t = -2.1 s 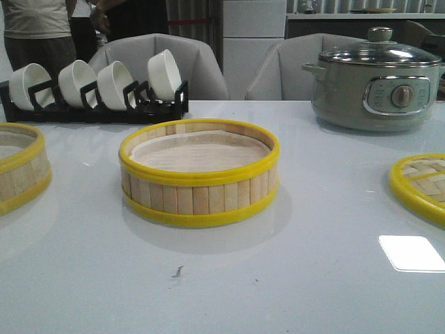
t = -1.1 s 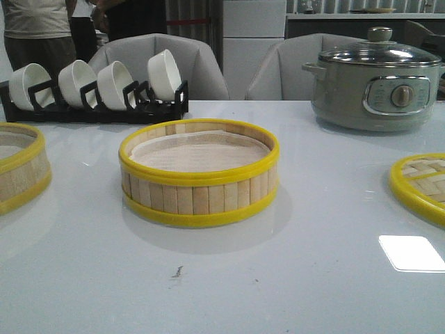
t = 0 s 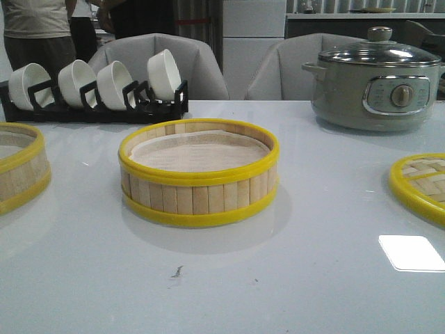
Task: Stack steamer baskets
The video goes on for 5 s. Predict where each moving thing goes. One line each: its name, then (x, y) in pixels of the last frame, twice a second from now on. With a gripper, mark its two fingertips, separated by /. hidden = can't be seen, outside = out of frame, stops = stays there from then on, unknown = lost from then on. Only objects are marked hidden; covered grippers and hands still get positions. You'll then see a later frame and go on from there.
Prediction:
left gripper: outside outside outside outside outside outside outside outside outside (0, 117)/(14, 121) (4, 132)/(37, 136)

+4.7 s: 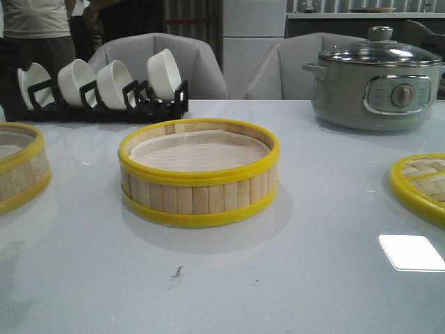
bamboo steamer basket with yellow rims: (19, 167) (19, 167) (19, 167) (32, 153) (107, 104) (174, 120) (191, 130) (192, 129) (194, 129) (196, 128) (197, 129)
left gripper: (0, 117)/(14, 121) (7, 142)/(52, 146) (19, 152)/(47, 155) (53, 142)/(66, 145) (164, 81)/(179, 84) (237, 105)/(252, 109) (257, 121)/(272, 125) (259, 121)/(274, 125) (261, 120)/(276, 125) (265, 119)/(280, 123) (260, 102)/(279, 107)

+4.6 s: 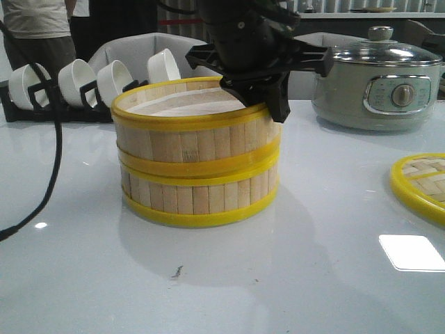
left gripper: (266, 118)/(280, 122) (258, 99)/(279, 104) (251, 81)/(278, 86) (244, 62)/(277, 68) outside outside outside outside outside outside outside

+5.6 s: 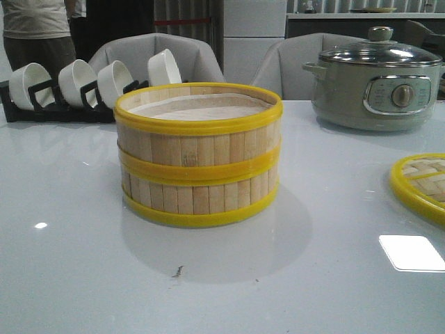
woven steamer lid with yellow rim: (426, 186) (426, 186) (426, 186) (426, 186) (426, 186) (426, 186) (426, 186) (425, 186) (415, 160) (353, 86) (219, 89)
right gripper: outside outside outside outside outside outside outside outside outside (348, 58)/(370, 57) (214, 60)/(234, 58)

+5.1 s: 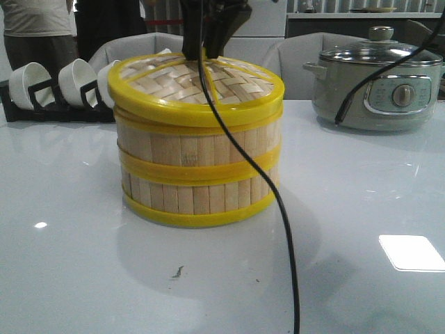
woven steamer lid with yellow rim: (196, 89) (196, 98) stops
right gripper: (191, 60)/(211, 58) (188, 71)/(208, 68) (184, 75)/(209, 71) (180, 76)/(211, 72) outside outside outside outside outside outside outside

